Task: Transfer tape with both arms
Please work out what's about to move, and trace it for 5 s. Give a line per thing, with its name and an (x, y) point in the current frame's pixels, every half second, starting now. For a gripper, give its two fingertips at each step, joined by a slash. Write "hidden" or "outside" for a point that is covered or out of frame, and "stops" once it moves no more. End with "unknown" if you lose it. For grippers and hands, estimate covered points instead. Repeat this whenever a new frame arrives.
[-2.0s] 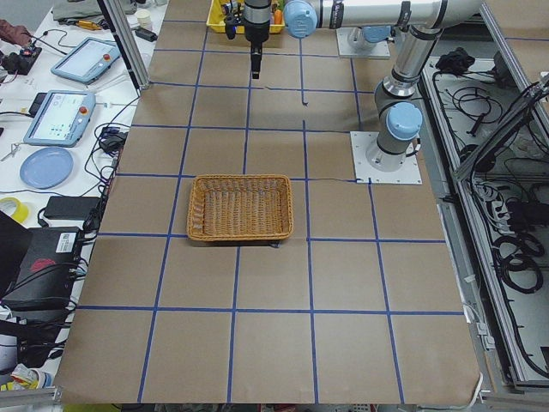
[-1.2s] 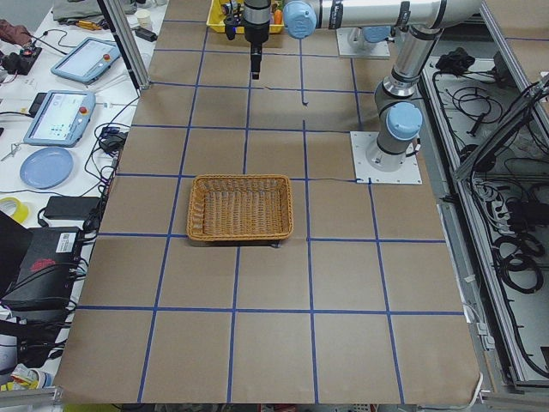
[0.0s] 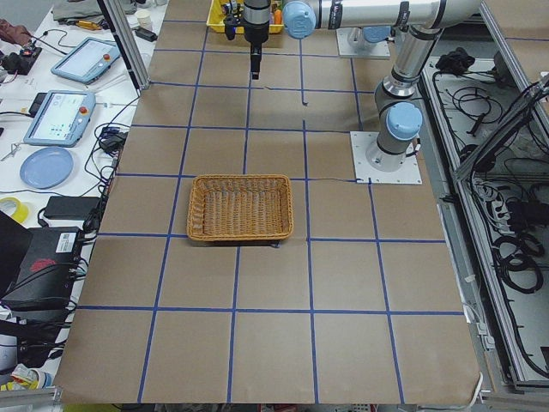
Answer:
yellow tape roll: hidden hidden hidden hidden hidden hidden hidden hidden (232, 4) (223, 12) (215, 41)
robot's right gripper: outside outside outside outside outside (251, 8)/(243, 1) (250, 10)/(247, 6) (245, 1)/outside outside (222, 8)/(221, 6) (211, 46)/(212, 44)

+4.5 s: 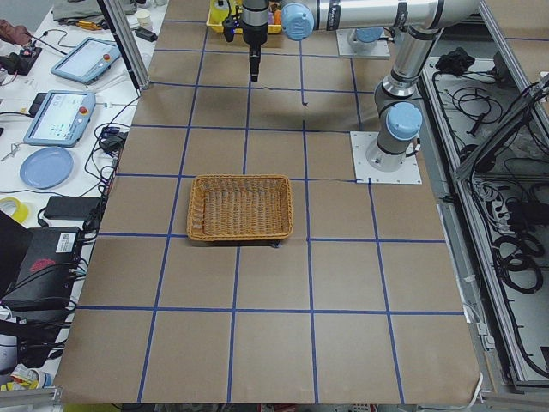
yellow tape roll: (223, 10) (216, 40) (208, 69) (207, 81) stops
robot's left gripper: (255, 81)/(255, 65) (255, 83)/(255, 66) (255, 83)/(255, 66) (255, 83)/(255, 67) (255, 84)/(255, 68) (232, 85)/(232, 67) (209, 88)/(210, 68) (205, 92)/(207, 74) (208, 95)/(211, 78) (210, 96)/(212, 82) (209, 89)/(210, 85)
robot's right gripper: (222, 6)/(221, 4) (212, 45)/(212, 42) (207, 68)/(208, 65) (210, 76)/(210, 73) (207, 65)/(208, 53) (222, 21)/(222, 8) outside outside stops

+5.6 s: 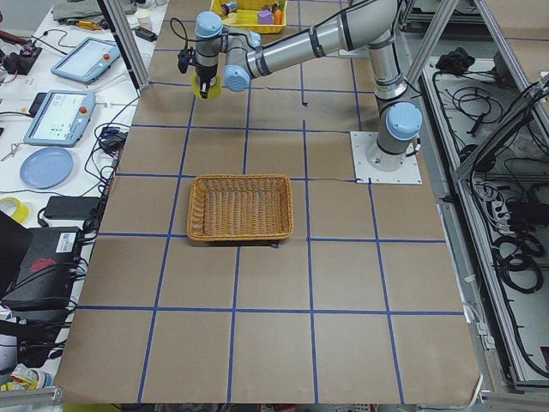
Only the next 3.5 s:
yellow tape roll: (207, 85) (216, 127) (237, 182) (239, 194) (241, 205) (242, 212) stops
robot's left gripper: (205, 97)/(206, 93) (214, 144)/(215, 139) (235, 200)/(236, 194) (234, 211)/(236, 202) (232, 195)/(236, 172) (237, 119)/(235, 98) (237, 72)/(240, 54) (244, 61)/(249, 44)

